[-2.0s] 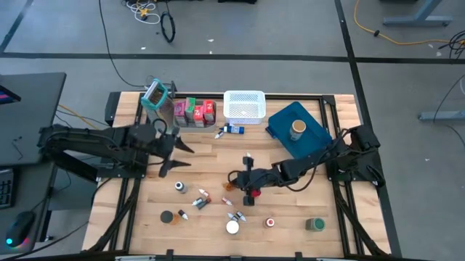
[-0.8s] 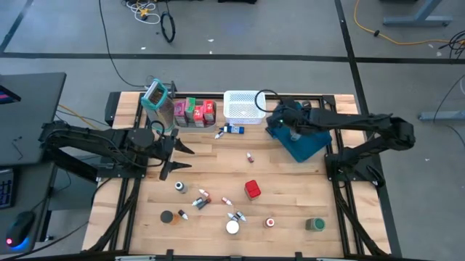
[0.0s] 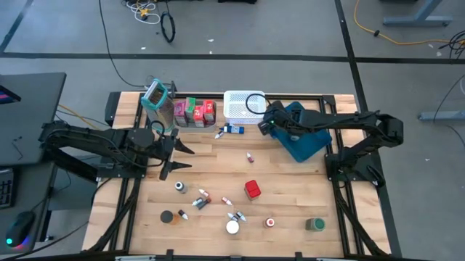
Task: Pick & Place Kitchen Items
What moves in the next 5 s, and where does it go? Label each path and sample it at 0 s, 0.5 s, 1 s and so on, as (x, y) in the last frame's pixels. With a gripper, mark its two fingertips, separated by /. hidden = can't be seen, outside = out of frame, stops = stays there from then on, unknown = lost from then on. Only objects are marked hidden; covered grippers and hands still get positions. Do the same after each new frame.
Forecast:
orange spice jar with black lid: (169, 217) (169, 217) (169, 217) (169, 217) (169, 217) (169, 217) (169, 217) (169, 217) (169, 217) (178, 213) (192, 203)
robot's left gripper: (194, 153)/(192, 166) (194, 153)/(192, 166) (186, 181)/(177, 192) (177, 208)/(167, 218) (181, 212)/(172, 222) (184, 213)/(175, 224) (190, 206)/(181, 221) (178, 210)/(168, 224) (175, 211)/(163, 224) (174, 212)/(166, 221) (192, 201)/(185, 210)
robot's right gripper: (271, 114)/(271, 113) (269, 113)/(271, 112) (246, 102)/(252, 97) (242, 106)/(246, 100) (241, 109)/(245, 103) (241, 109)/(245, 103) (242, 112)/(247, 106) (243, 113)/(248, 107) (243, 113)/(248, 108) (244, 115)/(249, 109) (236, 133)/(238, 126)

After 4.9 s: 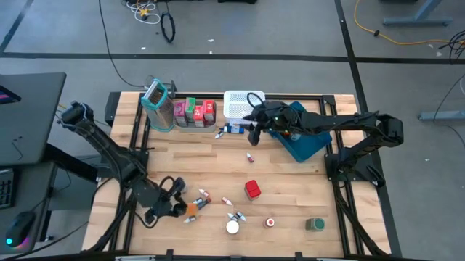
orange spice jar with black lid: (187, 210) (211, 179) (225, 167) (227, 156) (228, 153) (235, 142) (260, 128) (284, 114) (293, 112) (291, 115) (290, 116)
shaker with tan lid: (297, 130) (297, 130) (297, 130) (297, 130) (297, 130) (297, 130) (297, 130) (297, 130) (299, 131) (307, 134) (315, 138)
robot's left gripper: (188, 206)/(180, 215) (211, 174)/(207, 186) (226, 159)/(224, 171) (228, 148)/(229, 160) (228, 146)/(229, 158) (216, 122)/(224, 138) (199, 114)/(204, 132) (197, 105)/(203, 123) stops
robot's right gripper: (239, 126)/(242, 120) (232, 166)/(231, 157) (228, 173)/(227, 156) (224, 166)/(225, 150) (224, 160)/(225, 151) (235, 139)/(240, 132) (281, 113)/(290, 109) (284, 102)/(293, 98) (288, 108)/(296, 105) (283, 107)/(294, 102) (279, 102)/(290, 97)

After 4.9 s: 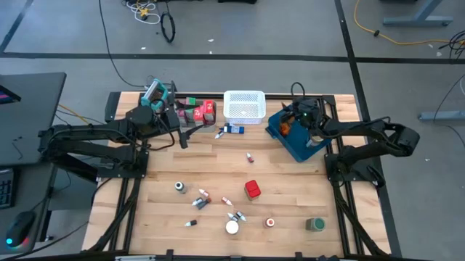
spice container with red square lid: (252, 190) (252, 190) (252, 190) (252, 190) (252, 190) (250, 188) (247, 185) (244, 182) (245, 180) (246, 178) (247, 176)
robot's right gripper: (281, 103)/(292, 99) (269, 104)/(277, 94) (258, 154)/(259, 139) (255, 174)/(255, 161) (251, 179)/(256, 167) (247, 190)/(255, 183) (243, 193)/(249, 182) (243, 177)/(248, 167) (240, 177)/(241, 165) (243, 181)/(247, 166) (244, 180)/(249, 166)

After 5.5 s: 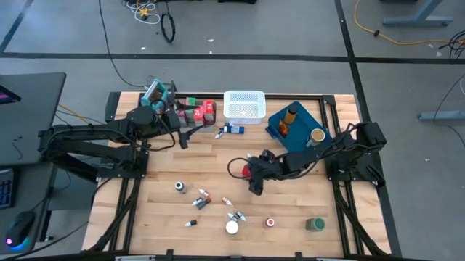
spice container with red square lid: (249, 173) (250, 168) (262, 153) (289, 132) (296, 128) hidden hidden hidden (302, 121) stops
robot's right gripper: (247, 180)/(252, 166) (250, 176)/(254, 169) (263, 160)/(269, 155) (292, 139)/(301, 135) (297, 132)/(306, 128) (297, 124)/(306, 121) (296, 122)/(305, 118) (297, 121)/(307, 117) (295, 123)/(305, 118) (286, 121)/(296, 117) (282, 156)/(287, 147)

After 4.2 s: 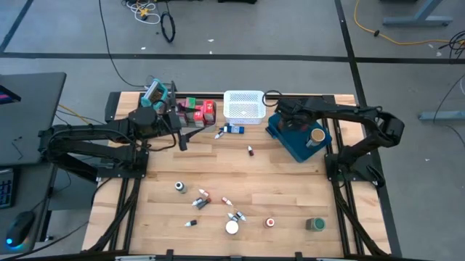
robot's right gripper: (291, 122)/(301, 118) (284, 126)/(293, 121) (284, 175)/(286, 164) (287, 193)/(285, 181) (286, 203)/(283, 191) (304, 226)/(298, 215) (318, 228)/(312, 216) (324, 233)/(317, 221) (329, 232)/(320, 221) (318, 227)/(311, 215) (317, 227)/(307, 214)

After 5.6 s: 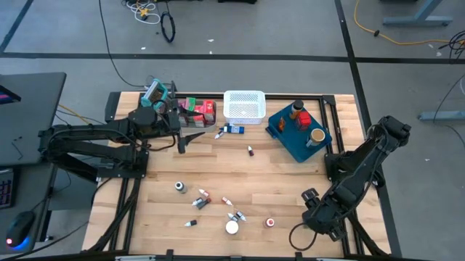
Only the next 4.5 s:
robot's right gripper: (321, 229)/(312, 216) (316, 227)/(308, 214) (306, 213)/(302, 201) (304, 174)/(302, 163) (303, 145)/(307, 135) (299, 142)/(304, 133) (296, 140)/(302, 129) (280, 119)/(287, 108) (260, 119)/(263, 106) (255, 153)/(252, 138)

